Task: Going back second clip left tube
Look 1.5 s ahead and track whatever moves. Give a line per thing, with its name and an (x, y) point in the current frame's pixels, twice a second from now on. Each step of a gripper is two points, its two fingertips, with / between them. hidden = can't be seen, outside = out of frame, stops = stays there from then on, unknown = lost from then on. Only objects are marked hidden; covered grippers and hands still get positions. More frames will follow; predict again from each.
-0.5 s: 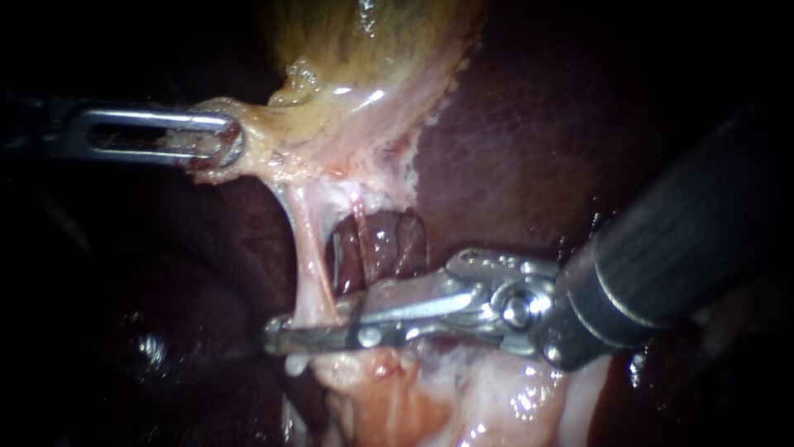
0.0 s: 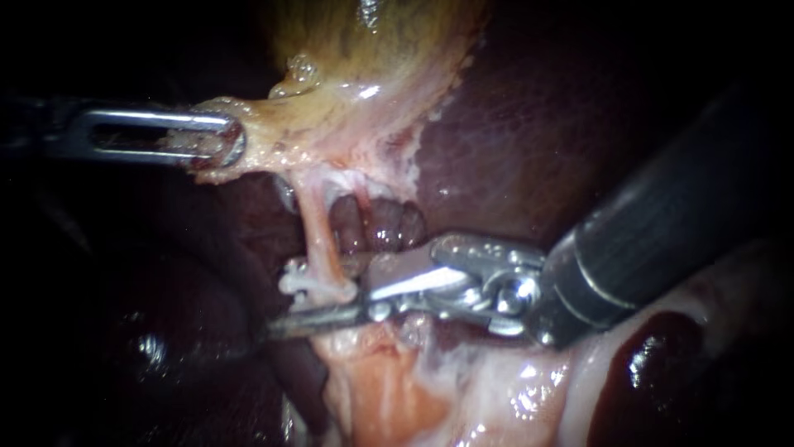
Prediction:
white surgical clip: (318, 284) (325, 287) (324, 286) (334, 289)
left gripper: (244, 134)/(239, 149) (239, 135)/(234, 150) (238, 135)/(233, 150) (265, 139)/(260, 154)
right gripper: (298, 268)/(262, 332) (350, 245)/(339, 312) (447, 215)/(447, 296) (475, 211)/(476, 291)

